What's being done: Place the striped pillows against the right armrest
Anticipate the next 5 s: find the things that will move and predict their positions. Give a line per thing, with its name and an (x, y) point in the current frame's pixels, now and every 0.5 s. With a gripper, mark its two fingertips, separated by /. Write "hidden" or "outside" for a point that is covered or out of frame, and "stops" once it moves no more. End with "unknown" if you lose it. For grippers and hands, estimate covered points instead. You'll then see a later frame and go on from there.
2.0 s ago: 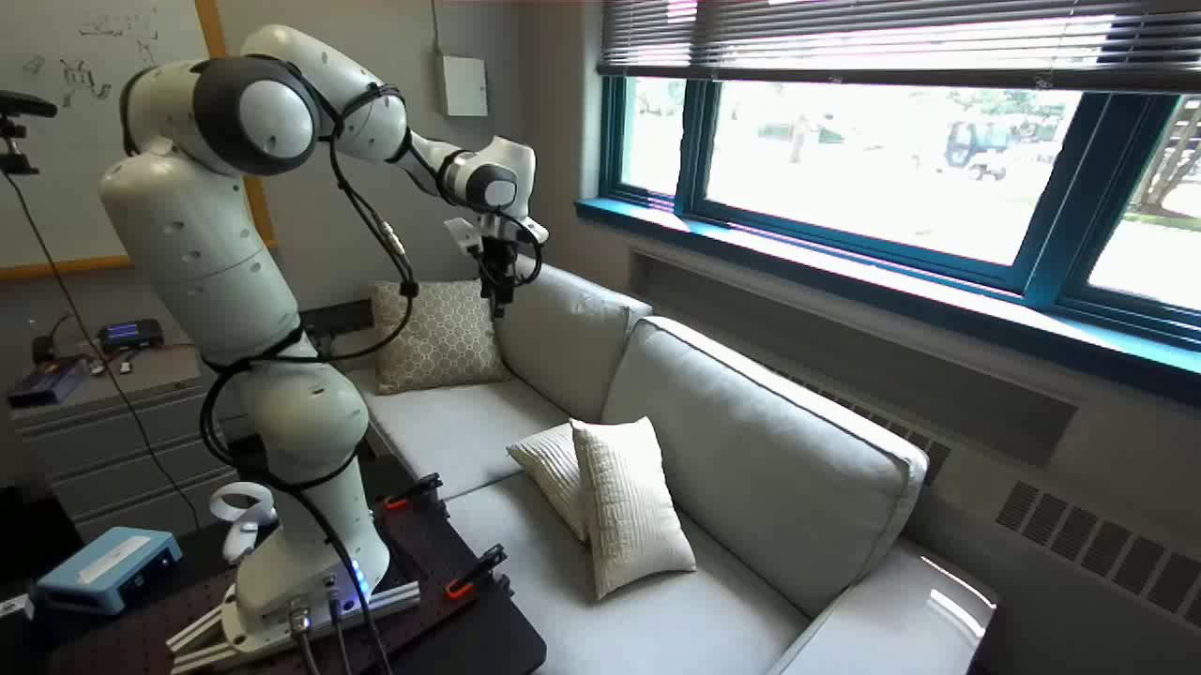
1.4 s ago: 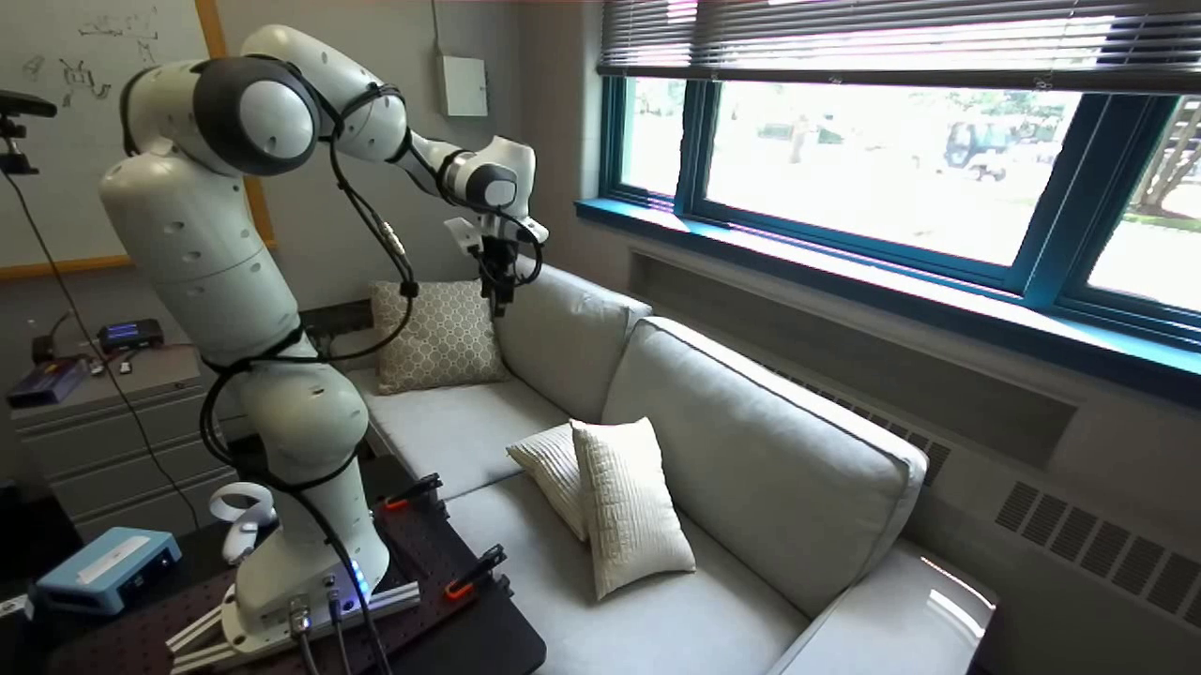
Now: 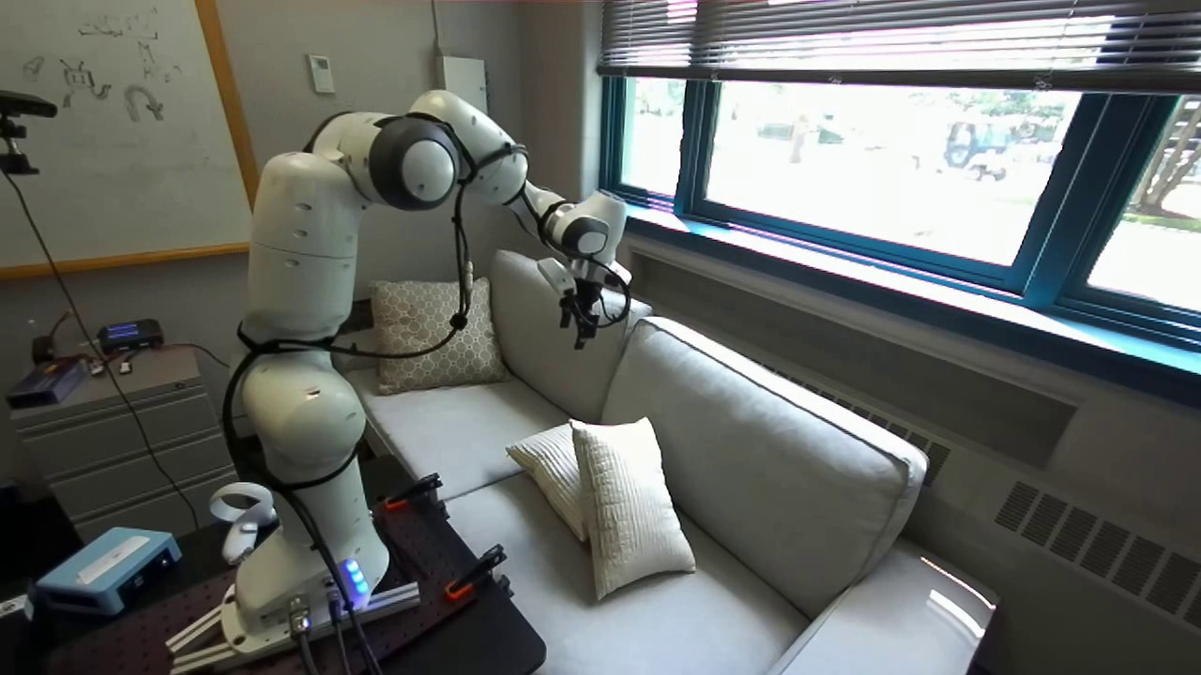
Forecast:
cream striped pillow: (629, 506) (629, 506) (629, 506) (629, 506) (629, 506) (628, 507) (626, 510) (634, 510) (642, 510) (652, 517) (666, 537)
gripper: (579, 348)/(565, 329) (582, 351)/(568, 332) (607, 370)/(595, 352) (602, 404)/(591, 388) (597, 418)/(585, 403) (594, 429)/(582, 414) (583, 452)/(571, 438) (598, 461)/(589, 452) (610, 459)/(609, 456) (654, 457)/(654, 457) (677, 481)/(677, 481)

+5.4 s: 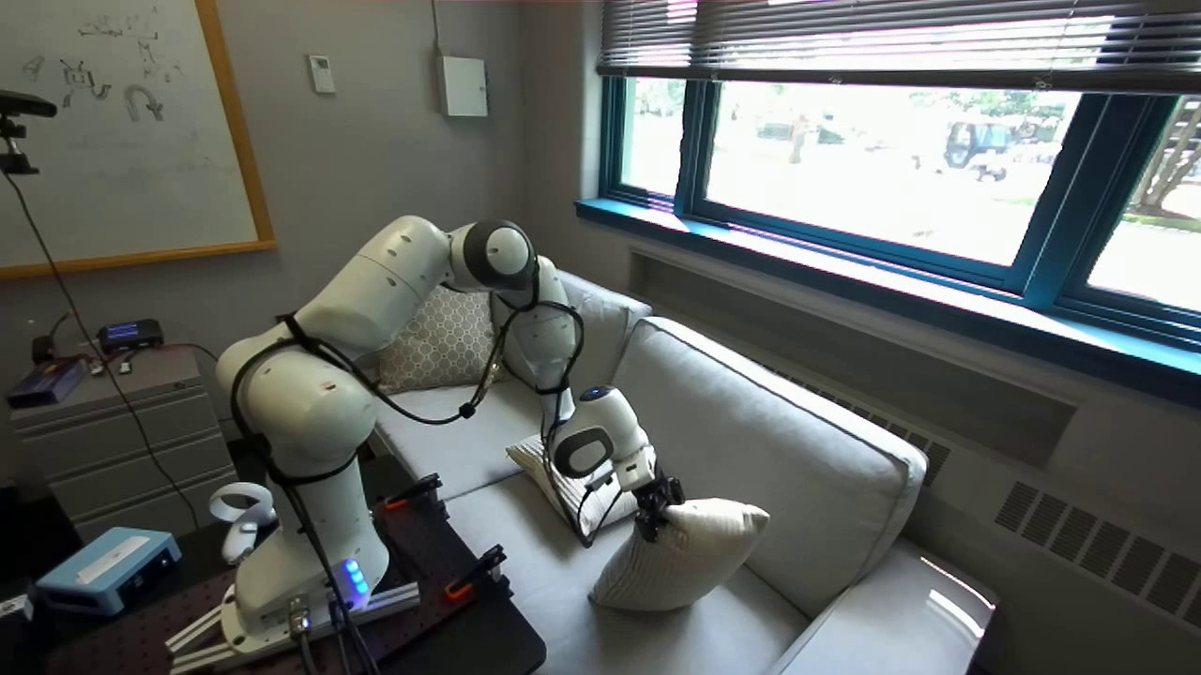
cream striped pillow: (677, 553) (661, 562) (642, 528) (633, 527) (637, 573) (664, 619) (674, 634) stops
gripper: (676, 529)/(676, 529) (635, 554)/(635, 553) (601, 509)/(610, 492) (572, 513)/(588, 486) (566, 575)/(593, 550) (561, 598)/(592, 573) (599, 555)/(624, 523) (601, 503)/(618, 469) (586, 494)/(605, 464) (606, 466)/(631, 443) (640, 481)/(674, 467)

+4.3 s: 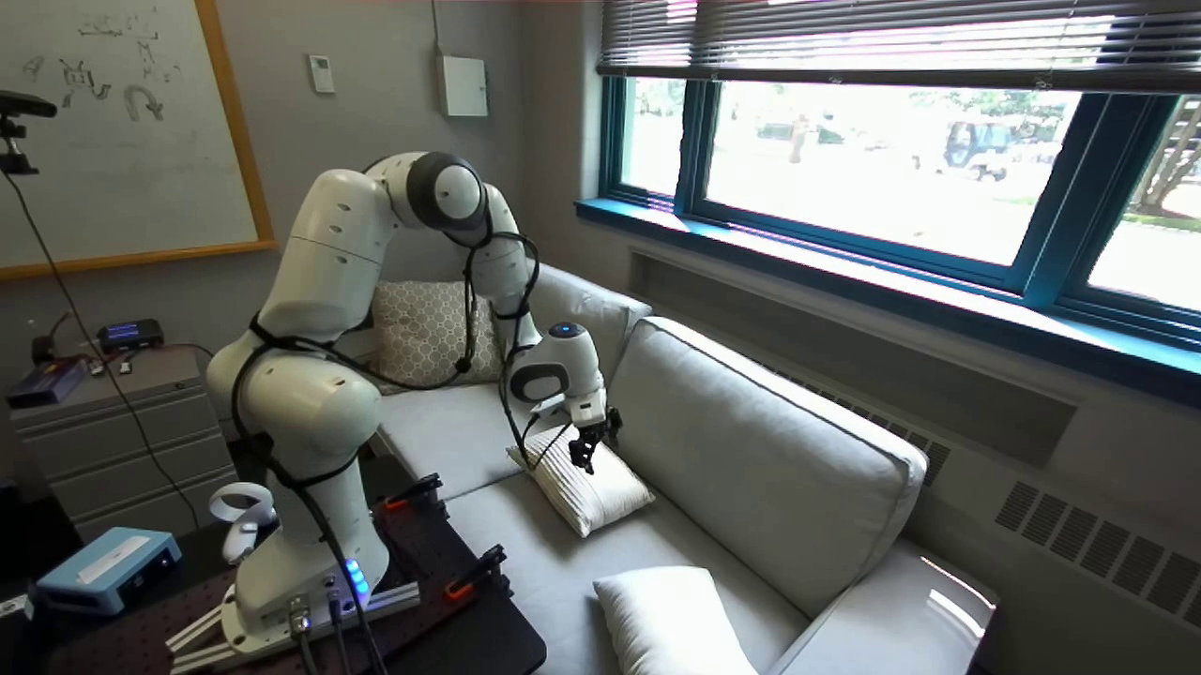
gripper: (591, 471)/(613, 447) (632, 472)/(663, 454) (644, 491)/(681, 484) (643, 492)/(679, 485) (665, 531)/(704, 530) (683, 547)/(724, 552) (684, 549)/(724, 554) (684, 550)/(725, 554) (710, 564)/(753, 566) (779, 621)/(828, 620) (770, 623)/(821, 640)

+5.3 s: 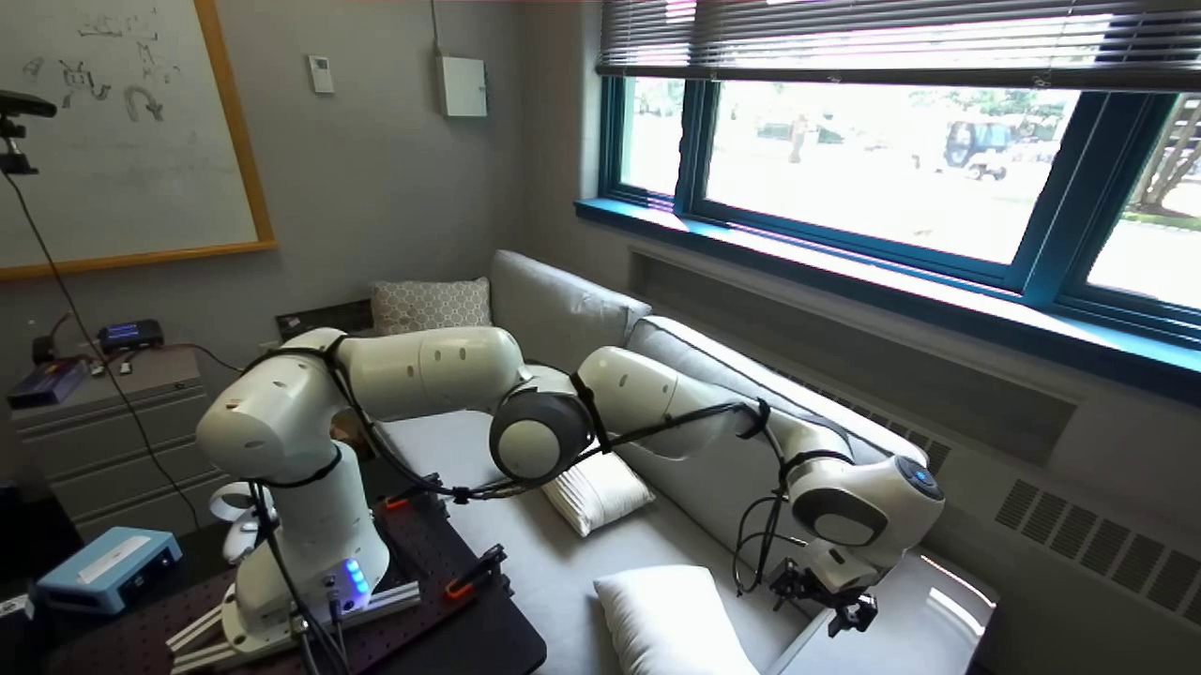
cream striped pillow: (674, 634) (674, 634) (674, 634) (672, 634) (669, 636) (673, 634) (694, 625) (715, 616) (732, 610) (733, 629) (722, 620)
gripper: (777, 614)/(831, 639) (779, 617)/(832, 644) (748, 612)/(795, 637) (690, 600)/(729, 620) (670, 620)/(709, 636) (679, 638)/(702, 647) (698, 630)/(702, 632) (727, 579)/(729, 580) (746, 573)/(748, 575) (738, 613)/(741, 615) (713, 598)/(715, 601)

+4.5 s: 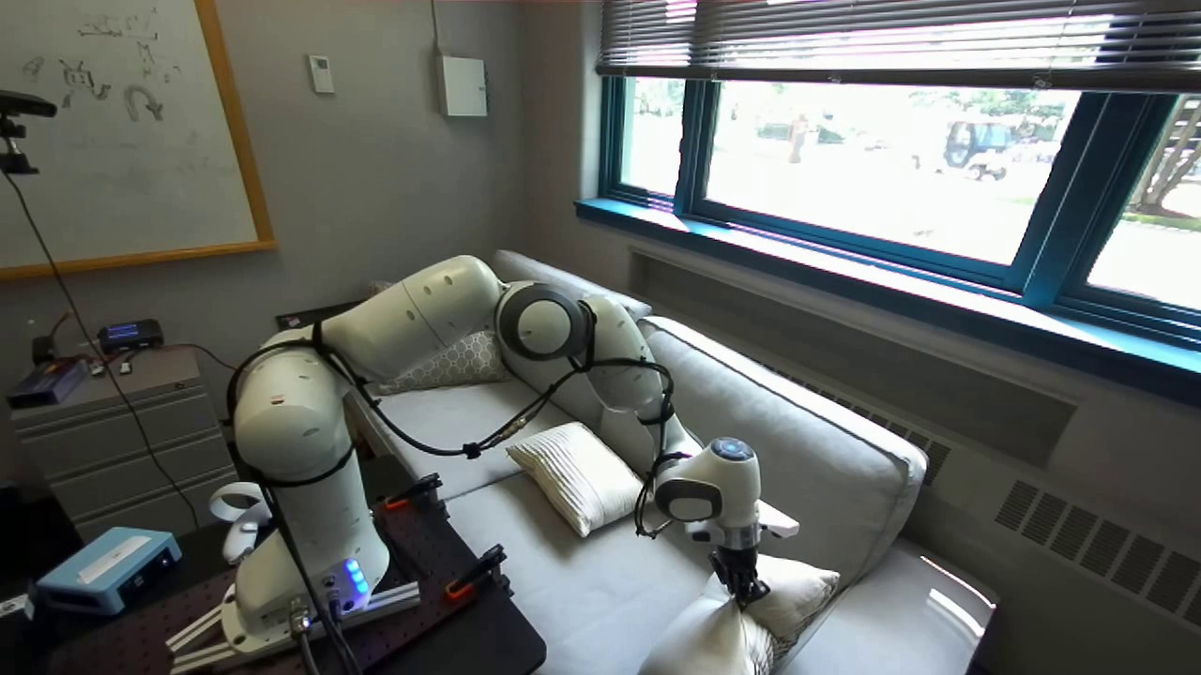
cream striped pillow: (734, 630) (722, 621) (711, 611) (706, 609) (724, 632) (736, 640) stops
gripper: (740, 611)/(742, 613) (713, 601)/(715, 603) (720, 579)/(722, 581) (727, 573)/(729, 576) (741, 610)/(743, 613) (746, 631)/(748, 634) (746, 609)/(748, 611) (757, 612)/(759, 614) (755, 600)/(770, 618) (749, 572)/(785, 609) (710, 535)/(748, 555)

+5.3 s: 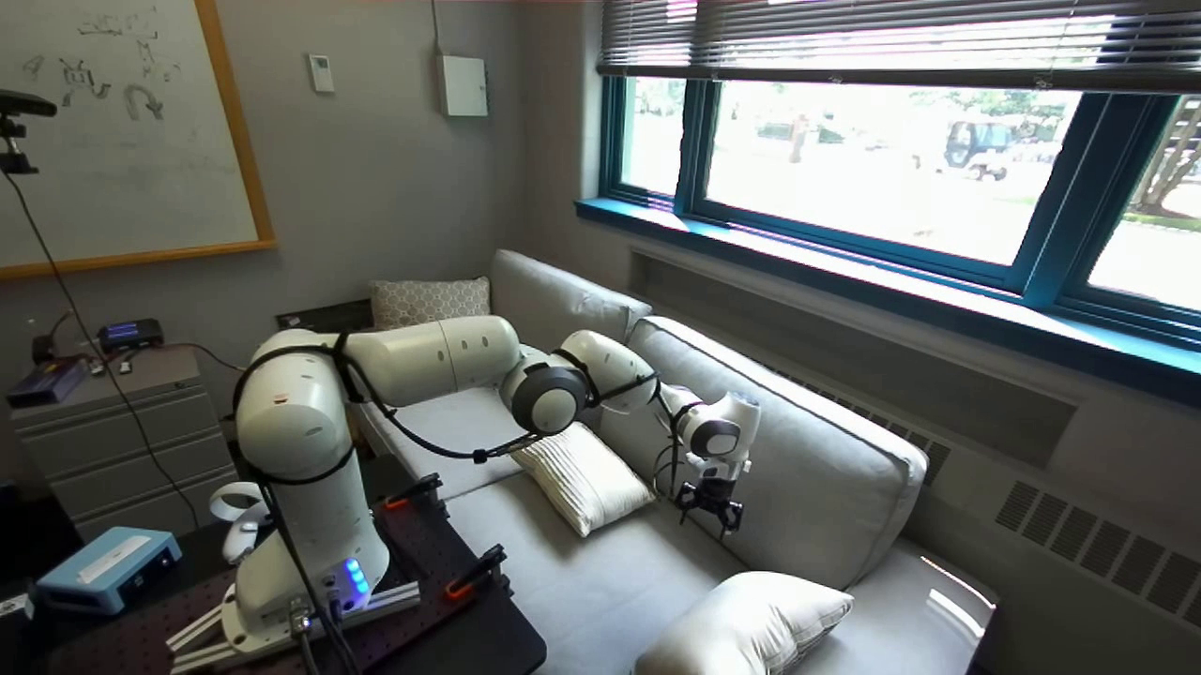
gripper: (684, 527)/(720, 542) (670, 524)/(705, 542) (590, 470)/(616, 490) (545, 438)/(569, 455) (539, 446)/(566, 457) (540, 442)/(567, 451) (544, 438)/(572, 438) (564, 442)/(589, 434) (568, 445)/(594, 437) (568, 445)/(593, 439) (561, 455)/(588, 451)

